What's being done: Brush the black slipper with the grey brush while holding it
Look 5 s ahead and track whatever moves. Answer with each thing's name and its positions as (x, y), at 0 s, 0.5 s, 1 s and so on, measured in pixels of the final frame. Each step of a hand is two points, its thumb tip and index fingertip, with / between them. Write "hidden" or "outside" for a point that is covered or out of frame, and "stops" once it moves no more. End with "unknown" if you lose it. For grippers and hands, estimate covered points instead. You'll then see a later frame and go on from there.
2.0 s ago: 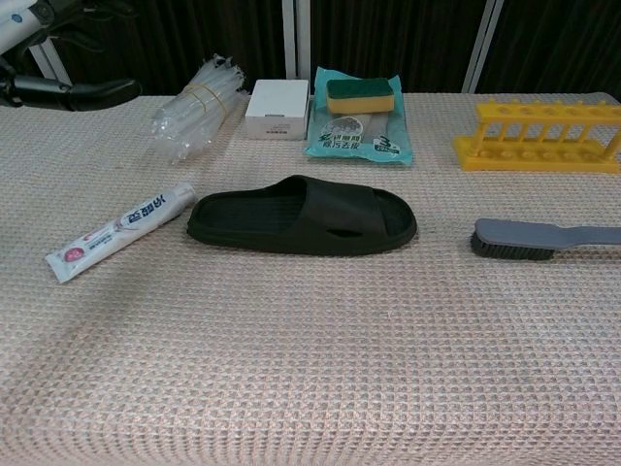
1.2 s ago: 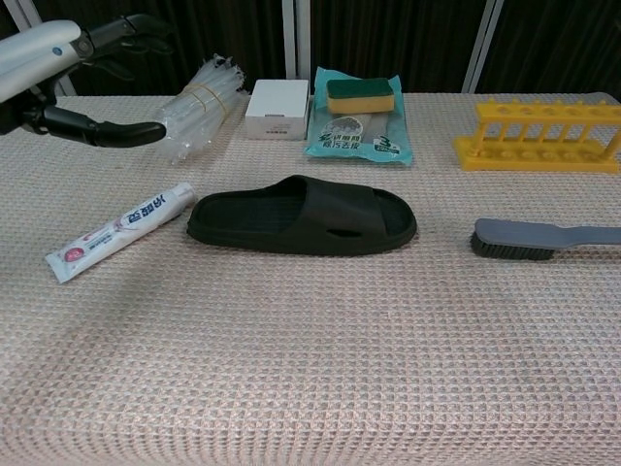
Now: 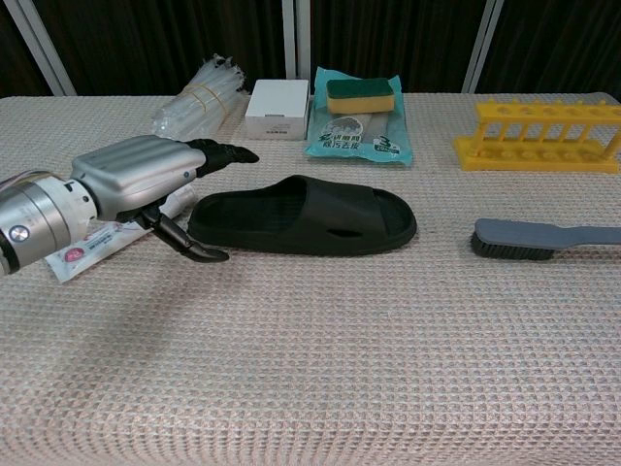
left robot hand: (228, 257)/(258, 158) (252, 257)/(281, 171) (244, 247)/(286, 175) (248, 246)/(287, 182) stops
right robot hand: outside outside (619, 248)/(604, 182) (619, 252)/(580, 190) (593, 256)/(556, 218) (582, 259)/(557, 229) (579, 263)/(560, 233) (571, 261)/(557, 228) (563, 258)/(551, 227) (550, 255)/(540, 220) (541, 253)/(530, 217)

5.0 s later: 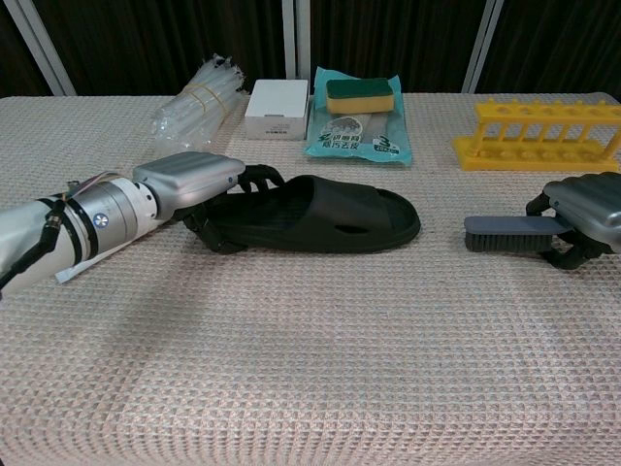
black slipper: (308, 216) (309, 216) (309, 216) (311, 216) (318, 216) (315, 216) (325, 219) (324, 214) (331, 223) (317, 215) (329, 225)
grey brush: (540, 232) (546, 211) (549, 186) (513, 165) (419, 154) (411, 174) (371, 173) (395, 166) (388, 171) (417, 165) (405, 168)
left robot hand: (245, 248)/(284, 184) (247, 248)/(285, 185) (247, 245)/(285, 185) (250, 245)/(285, 185) (255, 245)/(290, 185) (250, 241)/(285, 188) (255, 236)/(291, 188) (248, 229)/(282, 184) (255, 231)/(290, 187) (240, 223)/(275, 178) (244, 220)/(281, 176)
right robot hand: (541, 253)/(530, 217) (543, 233)/(534, 197) (549, 209)/(536, 171) (513, 189)/(502, 150) (420, 177)/(415, 139) (410, 194)/(408, 159) (374, 198)/(366, 158) (394, 192)/(392, 151) (383, 197)/(379, 154) (414, 189)/(409, 149) (397, 193)/(392, 151)

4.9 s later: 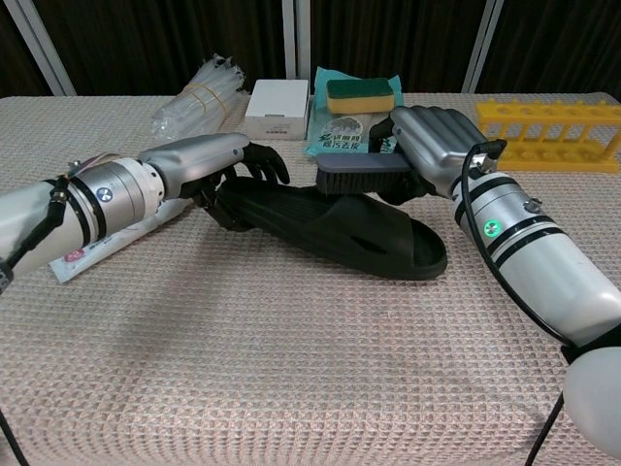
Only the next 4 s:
black slipper: (331, 227) (321, 217) (324, 222) (327, 226) stops
grey brush: (389, 171) (467, 157) (552, 178) (579, 195) (572, 211) (564, 232) (565, 240) stops
left robot hand: (251, 227)/(288, 182) (215, 193)/(252, 153) (221, 206)/(252, 129) (220, 190)/(235, 102) (205, 180)/(216, 86) (196, 180)/(209, 85) (196, 187)/(209, 92) (153, 171)/(160, 71) (50, 151)/(44, 35)
right robot hand: (379, 195)/(374, 153) (470, 183)/(464, 140) (552, 202)/(544, 160) (580, 219)/(571, 178) (584, 232)/(575, 195) (593, 243)/(584, 218) (610, 251)/(574, 175) outside outside

